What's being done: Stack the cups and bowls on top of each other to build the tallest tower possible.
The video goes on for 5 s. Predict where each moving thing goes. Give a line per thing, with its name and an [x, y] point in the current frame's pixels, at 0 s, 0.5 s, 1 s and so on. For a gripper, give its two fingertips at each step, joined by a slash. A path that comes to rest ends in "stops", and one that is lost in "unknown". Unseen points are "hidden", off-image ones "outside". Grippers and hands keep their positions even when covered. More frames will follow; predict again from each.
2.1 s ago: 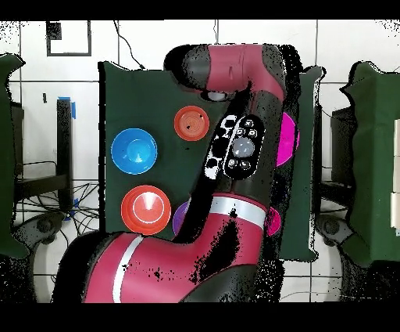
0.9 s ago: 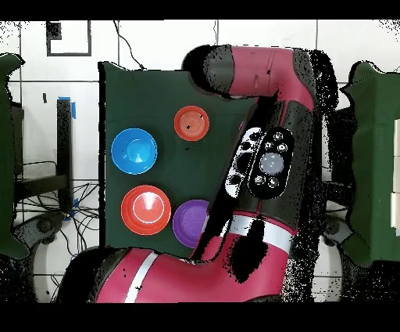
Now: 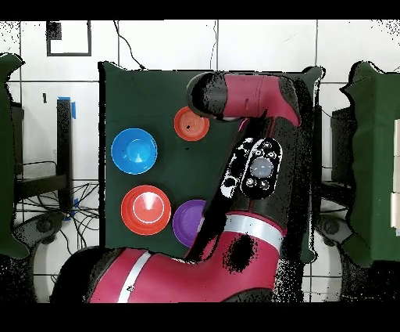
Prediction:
gripper: [238, 95]/[251, 94] [233, 102]/[246, 102] [230, 110]/[242, 110] [228, 118]/[240, 117] [227, 122]/[238, 121] [227, 122]/[239, 122] [230, 120]/[242, 119] [235, 119]/[248, 118] [240, 122]/[252, 121] [241, 123]/[253, 121] [242, 126]/[254, 125]

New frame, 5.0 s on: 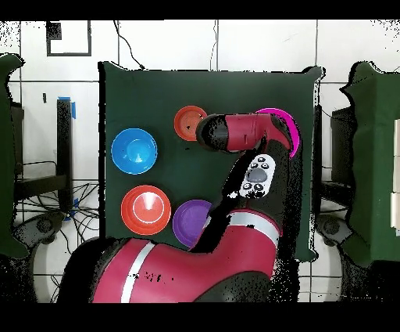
gripper: [242, 127]/[254, 126] [241, 132]/[253, 130] [240, 134]/[252, 133] [239, 132]/[250, 131] [237, 131]/[249, 130] [236, 132]/[248, 131] [236, 132]/[248, 131] [236, 130]/[248, 129] [235, 132]/[247, 131] stops

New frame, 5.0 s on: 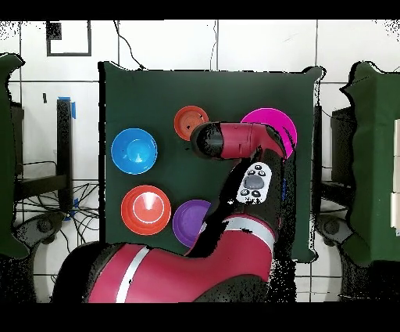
large pink bowl: [267, 138] [267, 138] [267, 138] [266, 137] [266, 136] [270, 135] [273, 133] [278, 120] [276, 112] [264, 107] [249, 103]
gripper: [232, 133]/[244, 132] [231, 134]/[243, 133] [228, 139]/[239, 138] [224, 143]/[235, 142] [236, 140]/[236, 140] [238, 139]/[238, 139] [242, 137]/[242, 137] [244, 126]/[244, 126] [239, 119]/[239, 119] [226, 118]/[226, 118] [210, 114]/[210, 114]

